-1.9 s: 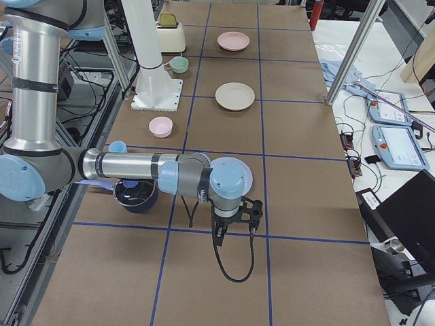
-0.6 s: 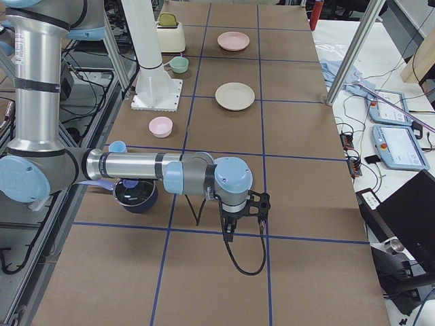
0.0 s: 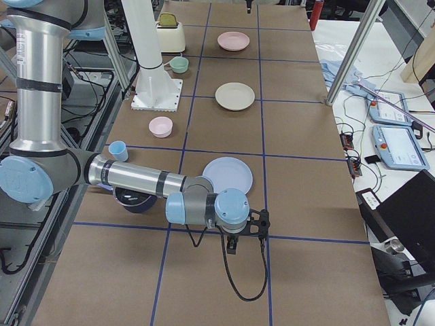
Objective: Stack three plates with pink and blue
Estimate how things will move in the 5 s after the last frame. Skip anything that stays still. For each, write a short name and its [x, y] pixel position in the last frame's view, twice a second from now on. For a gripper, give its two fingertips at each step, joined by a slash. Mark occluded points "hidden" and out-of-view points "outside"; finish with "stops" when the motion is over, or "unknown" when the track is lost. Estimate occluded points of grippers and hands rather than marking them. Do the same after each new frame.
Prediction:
pink plate: [233, 41] [233, 41] [233, 41] [233, 41] [233, 41] [233, 41] [233, 40] [237, 38] [243, 35] [246, 41] [246, 46]
robot's left gripper: [248, 13]/[248, 17] [239, 27]/[239, 31] [234, 33]/[233, 37] [233, 36]/[232, 39] [232, 36]/[232, 39] [233, 36]/[233, 38] [233, 35]/[233, 36] [235, 30]/[235, 30] [240, 29]/[240, 29] [243, 32]/[244, 33] [240, 41]/[240, 41]
robot's right gripper: [236, 220]/[233, 245] [238, 219]/[235, 244] [240, 213]/[237, 237] [242, 209]/[240, 234] [243, 208]/[240, 232] [243, 208]/[240, 232] [243, 207]/[241, 231] [243, 205]/[242, 229] [245, 200]/[243, 223] [240, 192]/[240, 212] [233, 189]/[234, 208]

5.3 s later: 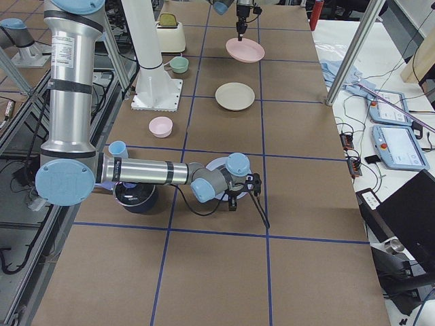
pink plate: [245, 50] [244, 52] [243, 59] [240, 73] [238, 88] [236, 90] [235, 93] stops
blue plate: [227, 178] [227, 176] [229, 172] [235, 160] [240, 147] [245, 140] [248, 136] [250, 130] [250, 111] [250, 92] [246, 90]
robot's left gripper: [239, 43]/[239, 44] [238, 45]/[239, 45] [236, 51]/[237, 51] [232, 64]/[232, 65] [232, 79]/[232, 79] [230, 82]/[230, 82] [230, 83]/[230, 83] [230, 79]/[233, 81] [238, 67]/[242, 70] [245, 55]/[248, 58] [247, 46]/[249, 49]
robot's right gripper: [231, 190]/[231, 207] [229, 198]/[229, 201] [229, 193]/[229, 194] [235, 182]/[235, 183] [241, 169]/[241, 170] [245, 161]/[245, 162] [246, 160]/[246, 161] [251, 151]/[251, 152] [255, 121]/[255, 122] [247, 105]/[247, 106] [237, 100]/[237, 101]

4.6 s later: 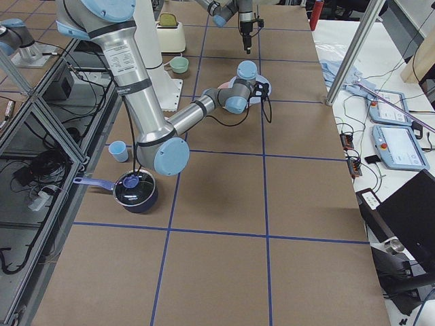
blue plate: [250, 89] [246, 90] [242, 90] [238, 91] [235, 94] stops
robot's left gripper: [245, 53]/[248, 56] [247, 45]/[249, 49] [247, 45]/[249, 48] [247, 45]/[249, 48] [248, 44]/[250, 47] [254, 29]/[254, 34] [257, 7]/[254, 14] outside/[249, 2] outside/[246, 2] outside/[243, 2] outside/[240, 1]
robot's right gripper: [245, 104]/[245, 105] [237, 101]/[237, 101] [234, 102]/[234, 103] [233, 102]/[233, 105] [240, 96]/[236, 108] [255, 113]/[252, 128] [252, 154]/[253, 171] [237, 184]/[240, 204] [233, 197]/[235, 218] [236, 205]/[235, 228] [234, 208]/[231, 231]

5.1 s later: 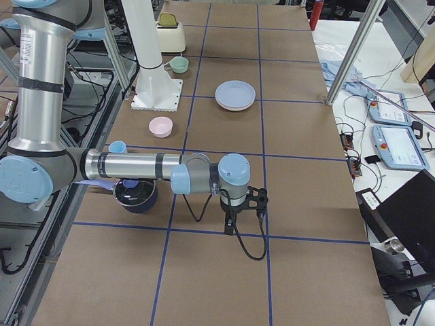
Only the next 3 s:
robot's right gripper: [234, 207]/[230, 230] [229, 206]/[225, 230] [219, 207]/[214, 232] stops

